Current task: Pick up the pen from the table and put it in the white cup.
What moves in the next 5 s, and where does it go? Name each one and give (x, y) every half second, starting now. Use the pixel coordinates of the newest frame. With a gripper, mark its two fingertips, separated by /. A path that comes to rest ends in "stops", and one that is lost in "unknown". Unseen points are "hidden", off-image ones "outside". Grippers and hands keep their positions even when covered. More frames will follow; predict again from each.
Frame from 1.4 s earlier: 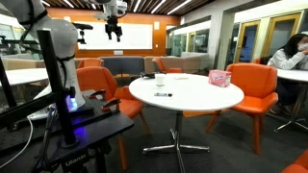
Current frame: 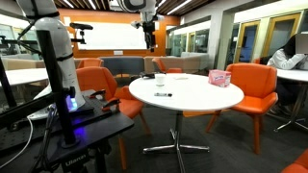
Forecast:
marker pen with black cap: (163, 95) (163, 95) (163, 95) (163, 95) (163, 95) (163, 95) (164, 94) (168, 82) (170, 68) (168, 66) (165, 70)
gripper: (153, 52)/(149, 49) (165, 68)/(162, 65) (171, 79)/(168, 75) (171, 88)/(169, 83) (168, 93)/(167, 89) (167, 96)/(166, 92) (167, 96)/(166, 95) (172, 85)/(172, 84) (175, 62)/(174, 61) (169, 64)/(168, 63) (166, 66)/(165, 66)

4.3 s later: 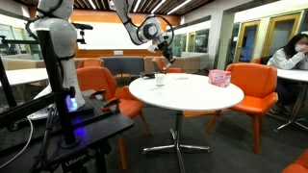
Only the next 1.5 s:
marker pen with black cap: (169, 64) (166, 68) (164, 73) (161, 76)
gripper: (173, 63)/(172, 62) (168, 64)/(167, 64) (164, 68)/(162, 69) (164, 70)/(161, 70)

